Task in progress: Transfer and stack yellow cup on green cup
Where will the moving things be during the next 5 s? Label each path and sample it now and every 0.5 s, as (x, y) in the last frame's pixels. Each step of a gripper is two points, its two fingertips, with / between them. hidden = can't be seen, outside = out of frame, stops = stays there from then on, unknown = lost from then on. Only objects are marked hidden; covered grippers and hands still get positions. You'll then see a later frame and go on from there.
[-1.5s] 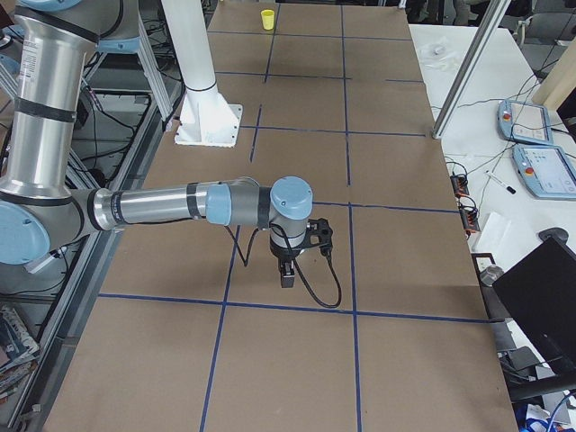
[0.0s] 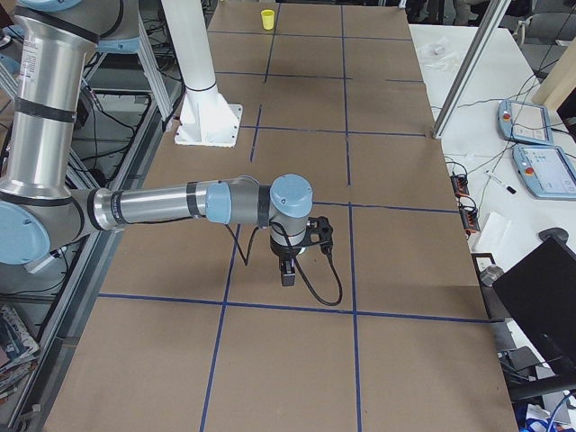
robot's left gripper: outside (312, 2)/(317, 13) (295, 14)/(305, 23) (275, 18)/(290, 22) (265, 22)/(280, 22) (261, 25)/(275, 25) (260, 25)/(273, 26) (261, 20)/(274, 21) (261, 19)/(274, 20) (263, 17)/(275, 19) (266, 12)/(276, 13)

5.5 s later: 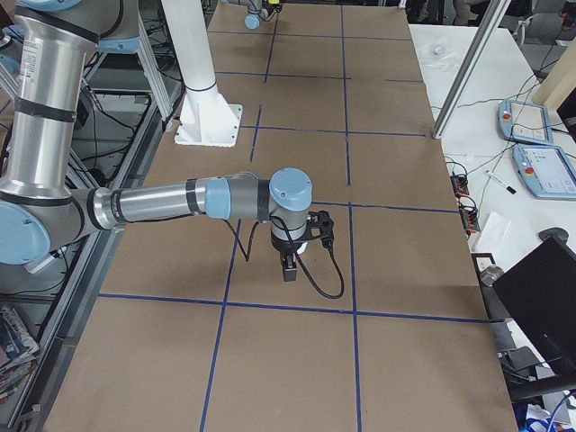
yellow cup: (273, 3) hidden hidden hidden hidden (383, 7) (382, 29) hidden hidden hidden hidden
robot's left gripper: outside/(280, 0) outside outside outside outside (388, 2)/(390, 10) (390, 29)/(389, 38) (377, 45)/(377, 54) (371, 66)/(373, 75) (364, 83)/(366, 92) (356, 90)/(357, 99)
robot's right gripper: (284, 246)/(288, 276) (283, 245)/(287, 275) (283, 245)/(286, 275) (283, 246)/(286, 276) (282, 248)/(285, 278) (284, 247)/(287, 277) (292, 232)/(296, 262) (311, 202)/(316, 231) (334, 154)/(338, 180) (347, 106)/(348, 128) (371, 81)/(371, 99)

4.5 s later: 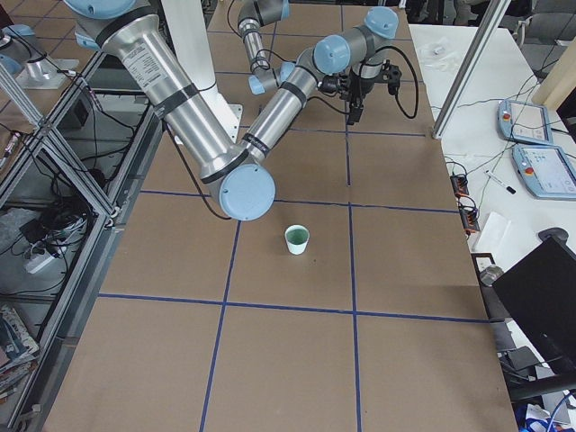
yellow cup: hidden hidden (350, 93) (349, 93) (348, 93) (347, 93) (347, 93) (347, 93) (354, 83) (360, 73) (367, 69)
robot's left gripper: (364, 83)/(365, 93) (356, 90)/(357, 99) (354, 91)/(356, 101) stops
robot's right gripper: (348, 104)/(349, 126) (372, 80)/(371, 97) (365, 74)/(366, 89) (357, 81)/(359, 95) (352, 86)/(354, 99) (350, 89)/(352, 100) (350, 91)/(351, 99) (350, 94)/(350, 98) (350, 95)/(350, 95) (353, 90)/(353, 91) (371, 61)/(371, 62)

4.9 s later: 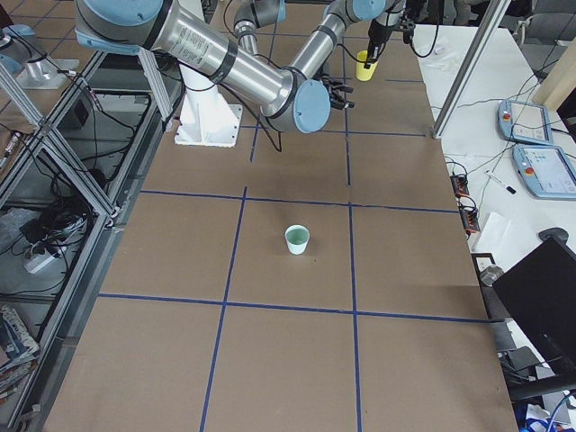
yellow cup: (365, 66) (372, 77) (379, 88) (366, 117) (342, 155) (318, 193) (309, 206) (300, 219) (294, 228) hidden hidden
robot's left gripper: (352, 89)/(353, 103) (354, 88)/(355, 102) (372, 72)/(372, 87) (384, 58)/(383, 72) (380, 45)/(375, 56) (367, 44)/(361, 54) (361, 44)/(356, 53) (360, 44)/(356, 53) (360, 44)/(356, 53) (360, 42)/(356, 51) (357, 39)/(352, 47)
robot's right gripper: (365, 69)/(365, 70) (385, 56)/(385, 56) (385, 86)/(385, 87) (371, 118)/(371, 119) (348, 162)/(349, 163) (319, 204)/(319, 204) (310, 223)/(310, 224) (303, 227)/(303, 227) (297, 234)/(297, 235) (294, 225)/(298, 243) (299, 232)/(303, 259)

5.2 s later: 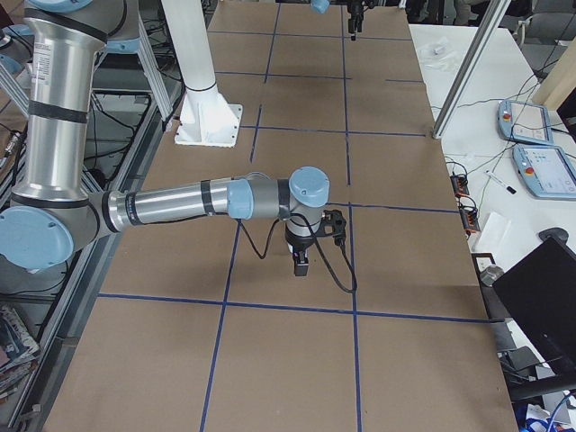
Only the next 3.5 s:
robot's left gripper: (357, 30)/(352, 38) outside/(349, 7) outside outside stops
robot's right gripper: (295, 243)/(298, 271) (286, 254)/(286, 285) stops

